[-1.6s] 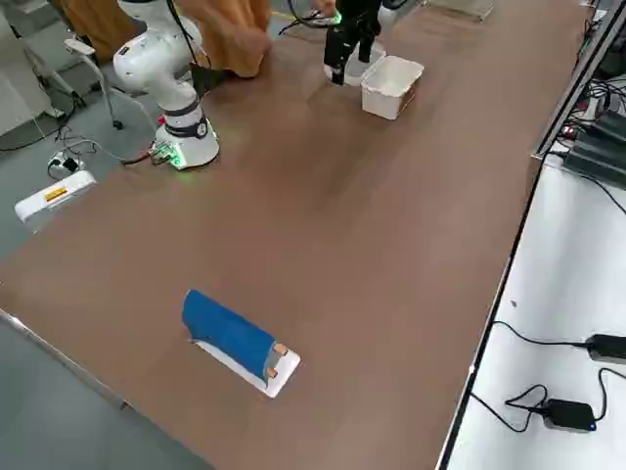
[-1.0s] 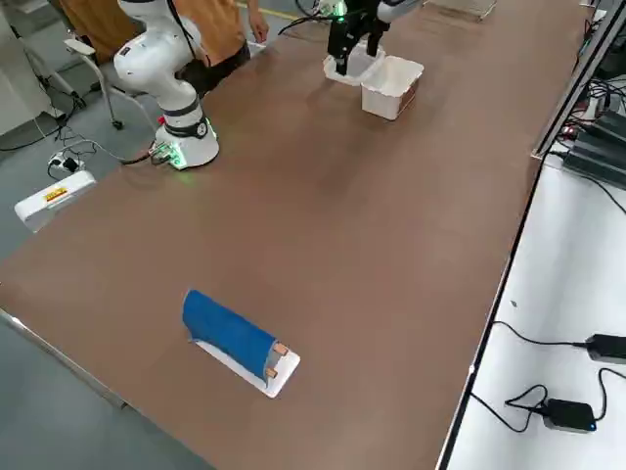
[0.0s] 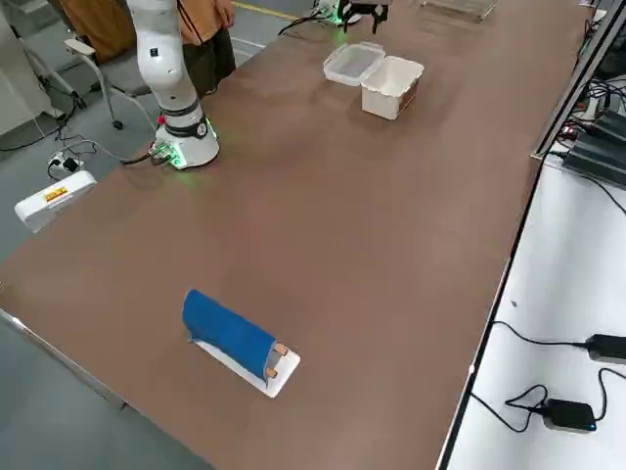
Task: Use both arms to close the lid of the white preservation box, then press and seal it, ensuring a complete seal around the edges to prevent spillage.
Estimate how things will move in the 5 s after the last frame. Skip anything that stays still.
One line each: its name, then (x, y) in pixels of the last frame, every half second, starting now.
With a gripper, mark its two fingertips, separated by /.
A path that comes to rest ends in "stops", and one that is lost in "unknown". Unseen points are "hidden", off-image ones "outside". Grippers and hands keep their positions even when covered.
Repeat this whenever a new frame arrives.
translucent white box lid: (354, 63) (354, 63) (354, 63) (354, 64) (355, 62) (355, 60) (358, 53) (362, 47) (373, 47) (385, 58) (392, 65)
left gripper: (345, 32)/(375, 33) (341, 40)/(363, 41) (337, 48)/(351, 50) (333, 56)/(339, 58) (335, 52)/(340, 53) (336, 48)/(340, 49) (345, 35)/(349, 36) (355, 23)/(359, 24) (376, 23)/(381, 24) (395, 44)/(402, 45) (405, 52)/(413, 54)

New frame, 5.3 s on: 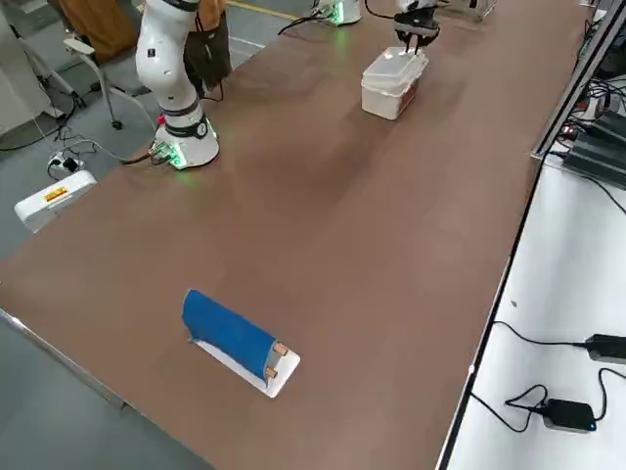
left gripper: (407, 53)/(416, 54) (407, 59)/(413, 60) (407, 66)/(410, 66) stops
right gripper: outside outside (430, 42)/(433, 43) (424, 46)/(427, 47) (417, 49)/(421, 50) (411, 53)/(415, 54) stops

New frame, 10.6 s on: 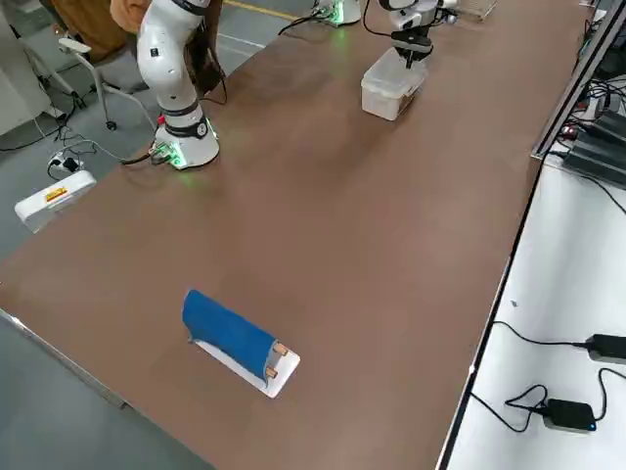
left gripper: (407, 69)/(410, 69) (407, 69)/(410, 69) (407, 69)/(410, 69) (406, 69)/(410, 69) (406, 69)/(410, 69) (404, 63)/(408, 63) (403, 56)/(407, 57) (399, 61)/(402, 62) (390, 80)/(394, 81) (381, 99)/(385, 100) (381, 96)/(385, 97)
right gripper: (408, 54)/(412, 55) (409, 54)/(412, 55) (410, 51)/(413, 52) (411, 46)/(415, 47) (412, 41)/(416, 42) (411, 37)/(415, 38) (411, 32)/(415, 33) (410, 32)/(414, 33) (409, 39)/(413, 39) (408, 45)/(412, 46) (406, 51)/(410, 52)

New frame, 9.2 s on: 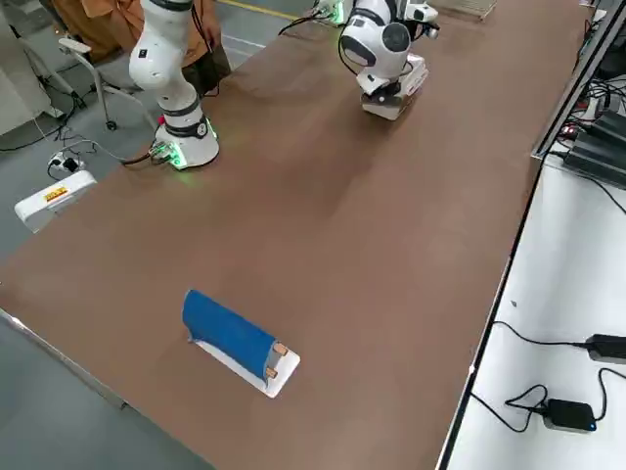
left gripper: (379, 100)/(383, 101) (379, 101)/(383, 102) (388, 90)/(392, 91) (399, 77)/(404, 77) (412, 69)/(417, 69) (432, 83)/(436, 82) (425, 85)/(429, 87) (417, 88)/(421, 89) (411, 90)/(414, 92) stops

